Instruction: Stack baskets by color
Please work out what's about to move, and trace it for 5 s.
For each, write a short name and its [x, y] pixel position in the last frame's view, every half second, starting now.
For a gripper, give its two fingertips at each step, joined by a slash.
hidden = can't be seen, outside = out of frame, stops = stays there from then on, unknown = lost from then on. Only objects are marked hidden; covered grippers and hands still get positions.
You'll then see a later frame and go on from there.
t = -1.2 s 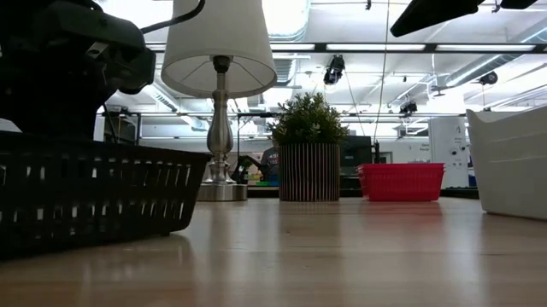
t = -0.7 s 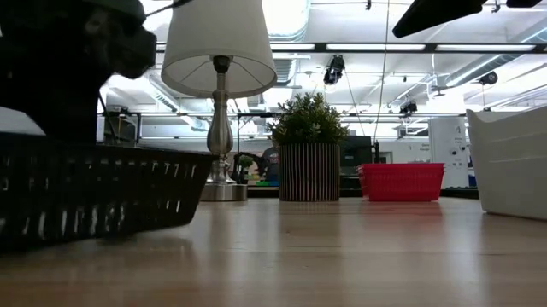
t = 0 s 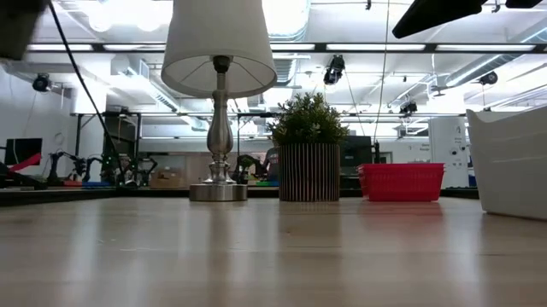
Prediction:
robot's left gripper: outside outside outside outside outside outside outside outside outside [124, 47]/[124, 47] [115, 65]/[115, 65]
robot's right gripper: [395, 34]/[395, 34] [395, 34]/[395, 34] [395, 33]/[395, 33] [395, 33]/[394, 33] [395, 33]/[395, 33] [395, 33]/[395, 33] [395, 33]/[395, 33] [386, 16]/[386, 16] [395, 29]/[395, 29] [430, 35]/[430, 35] [439, 66]/[439, 66]

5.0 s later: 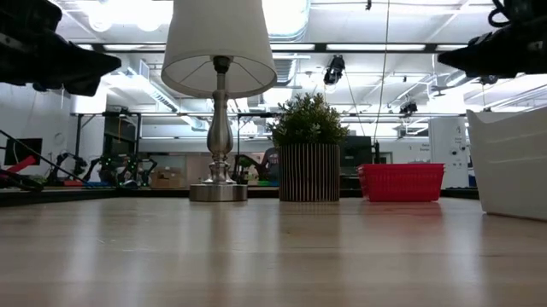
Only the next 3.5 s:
robot's left gripper: [115, 65]/[115, 65] [119, 76]/[118, 76] [119, 84]/[119, 84] [120, 91]/[120, 91] [120, 94]/[120, 94] stops
robot's right gripper: [439, 66]/[439, 66] [438, 89]/[438, 89] [429, 107]/[429, 107] stops

